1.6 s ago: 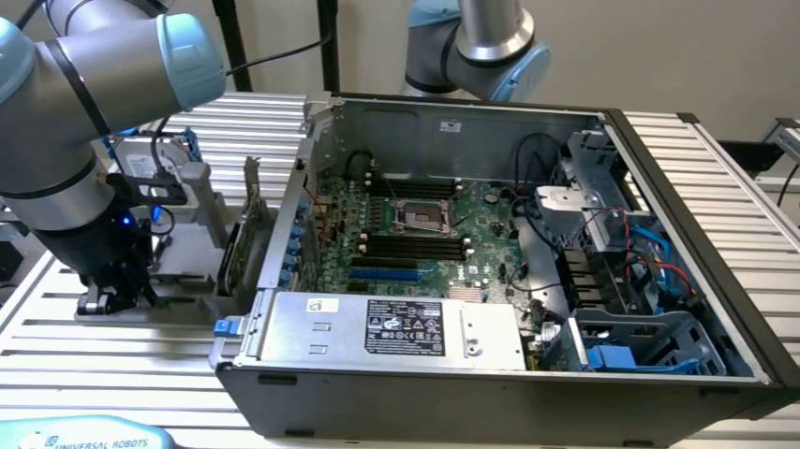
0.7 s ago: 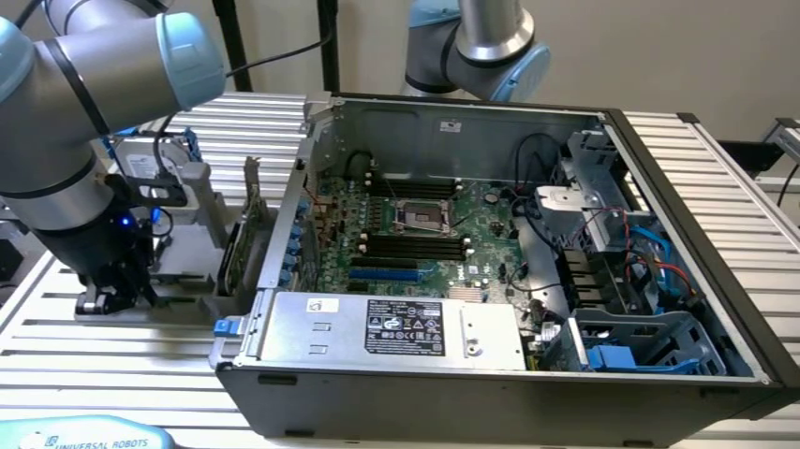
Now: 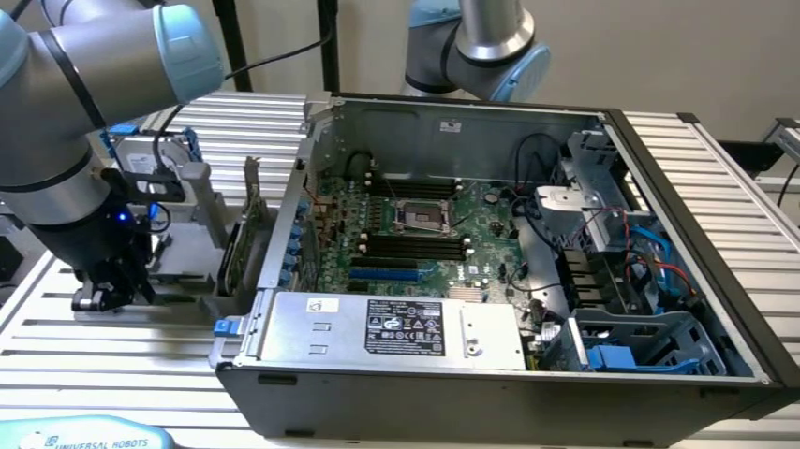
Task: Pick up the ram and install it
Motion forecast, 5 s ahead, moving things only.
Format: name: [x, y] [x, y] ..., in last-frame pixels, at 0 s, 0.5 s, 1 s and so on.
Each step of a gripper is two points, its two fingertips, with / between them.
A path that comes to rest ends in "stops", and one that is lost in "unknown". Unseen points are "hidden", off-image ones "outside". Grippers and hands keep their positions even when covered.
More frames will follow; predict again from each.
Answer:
green RAM stick: [141, 299] [137, 292] [132, 283] [127, 273] [122, 262] [117, 251] [117, 238] [129, 226] [145, 216] [163, 208] [182, 199]
gripper: [144, 298]/[143, 300] [140, 292]/[139, 295] [134, 284]/[133, 286] [126, 272]/[125, 275] [119, 260]/[118, 263] [115, 246]/[114, 249] [121, 234]/[120, 237] [134, 223]/[133, 226] [148, 213]/[147, 215] [164, 202]/[162, 205] [181, 192]/[180, 194]

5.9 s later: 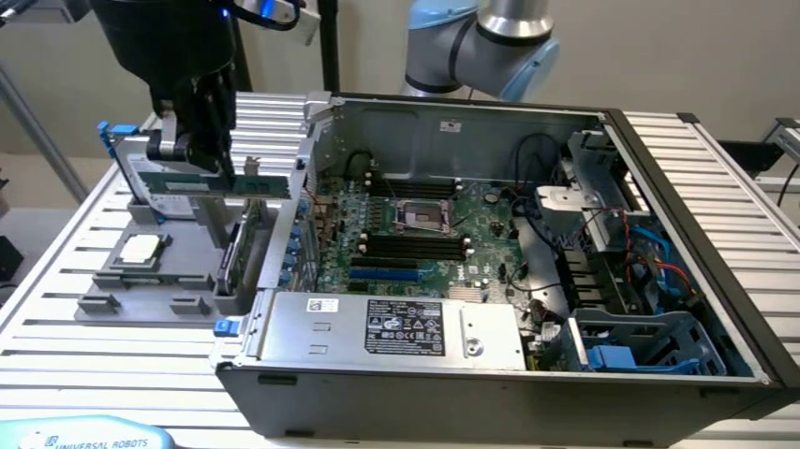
green RAM stick: [215, 185] [236, 184] [260, 183] [286, 182] [311, 181] [335, 181] [360, 179] [375, 176] [389, 173] [399, 175] [410, 176]
gripper: [222, 181]/[221, 183] [248, 179]/[247, 182] [272, 179]/[272, 182] [297, 179]/[297, 181] [322, 178]/[321, 181] [346, 177]/[346, 179] [368, 176]/[368, 179] [382, 173]/[382, 176] [393, 170]/[393, 172] [405, 169]/[405, 171] [417, 172]/[417, 174]

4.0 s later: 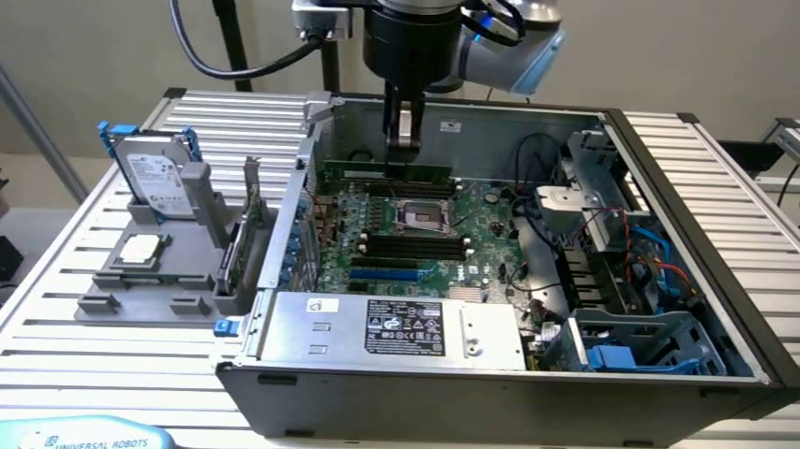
green RAM stick: [389, 173] [399, 175] [410, 176] [417, 178] [419, 179] [422, 181] [424, 182] [424, 182] [424, 183] [423, 186] [423, 192]
gripper: [393, 170]/[393, 172] [405, 169]/[405, 171] [417, 172]/[417, 174] [427, 177]/[427, 179] [430, 180]/[430, 182] [429, 179]/[430, 181] [429, 179]/[430, 181] [429, 179]/[430, 181] [429, 179]/[430, 181] [429, 182]/[429, 184] [428, 189]/[428, 191]

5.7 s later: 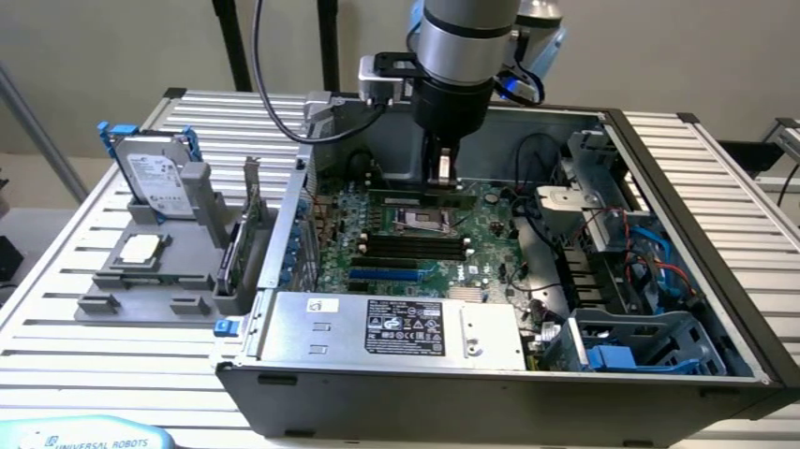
green RAM stick: [422, 201] [422, 205] [421, 210] [420, 216] [420, 221] [419, 226] [419, 230] [419, 234] [418, 237] stops
gripper: [427, 197]/[427, 199] [426, 203]/[427, 205] [426, 208]/[426, 210] [425, 213]/[425, 215] [424, 218]/[424, 220] [424, 223]/[424, 225] [424, 227]/[424, 229] [424, 231]/[424, 233] [424, 233]/[424, 235] stops

